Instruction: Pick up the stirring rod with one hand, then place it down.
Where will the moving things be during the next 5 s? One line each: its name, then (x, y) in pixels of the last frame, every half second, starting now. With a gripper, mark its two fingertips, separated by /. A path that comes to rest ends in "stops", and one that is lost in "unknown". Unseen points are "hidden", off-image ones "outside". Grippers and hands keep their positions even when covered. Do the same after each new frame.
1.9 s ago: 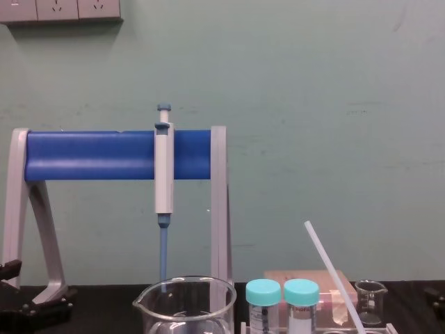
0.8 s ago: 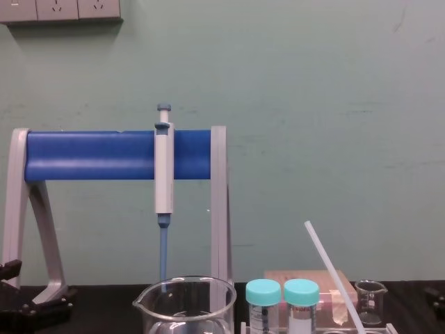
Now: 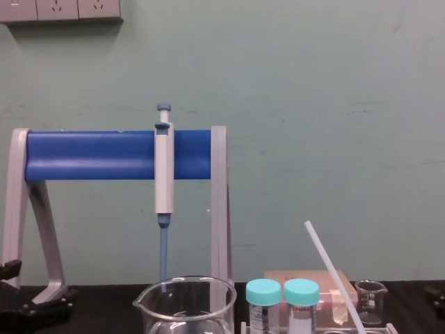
right gripper: (428, 295)/(444, 276) (410, 269)/(444, 250) (364, 246)/(407, 228) (326, 245)/(366, 226) (302, 250)/(342, 230) (297, 260)/(337, 240) (302, 267)/(342, 246) (307, 274)/(348, 253) (309, 274)/(346, 255) (313, 272)/(342, 257) (321, 268)/(337, 260)

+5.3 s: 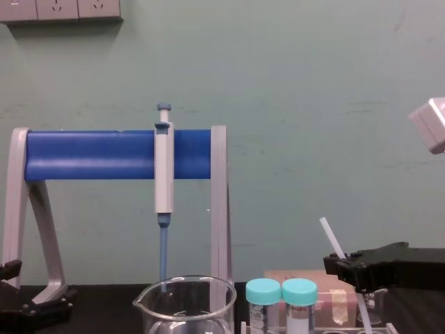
white stirring rod: (362, 305) (361, 300) (353, 280) (357, 232) (377, 181) (387, 173) (386, 176) (384, 178) (382, 179) (379, 180) (378, 181)
right gripper: (327, 266)/(333, 262) (326, 259)/(332, 255) (321, 236)/(328, 233) (328, 186)/(335, 184) (350, 135)/(358, 133) (361, 127)/(370, 125) (360, 130)/(369, 128) (358, 131)/(366, 129) (355, 132)/(363, 130) (353, 134)/(361, 132) (351, 135)/(360, 133)

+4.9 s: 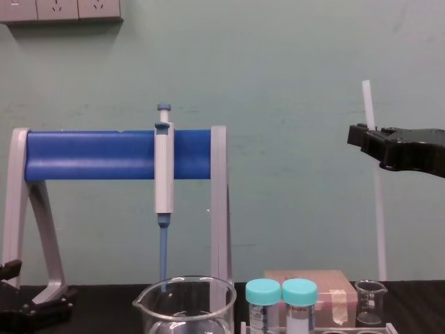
white stirring rod: (378, 181) (379, 180) (381, 180) (382, 179) (379, 194) (376, 210) (373, 231) (366, 244) (359, 255) (355, 269) (353, 279)
right gripper: (351, 135)/(359, 133) (352, 134)/(361, 132) (353, 133)/(362, 131) (355, 132)/(363, 130) (351, 147)/(359, 145) (347, 162)/(355, 160) (343, 182)/(351, 180) (338, 195)/(346, 192) (332, 206)/(339, 203) (326, 221)/(334, 217) (323, 232)/(331, 228)

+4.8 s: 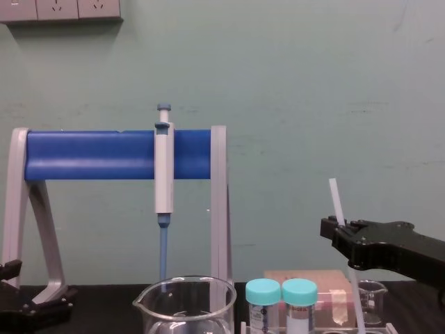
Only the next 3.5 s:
white stirring rod: (353, 276) (353, 284) (354, 292) (356, 296) (356, 301) (355, 305) stops
right gripper: (323, 228)/(331, 225) (324, 237)/(331, 233) (324, 245)/(332, 241) (325, 250)/(332, 246) (316, 252)/(339, 242) (307, 253)/(346, 239) (304, 249)/(350, 233) (368, 230)/(416, 215)

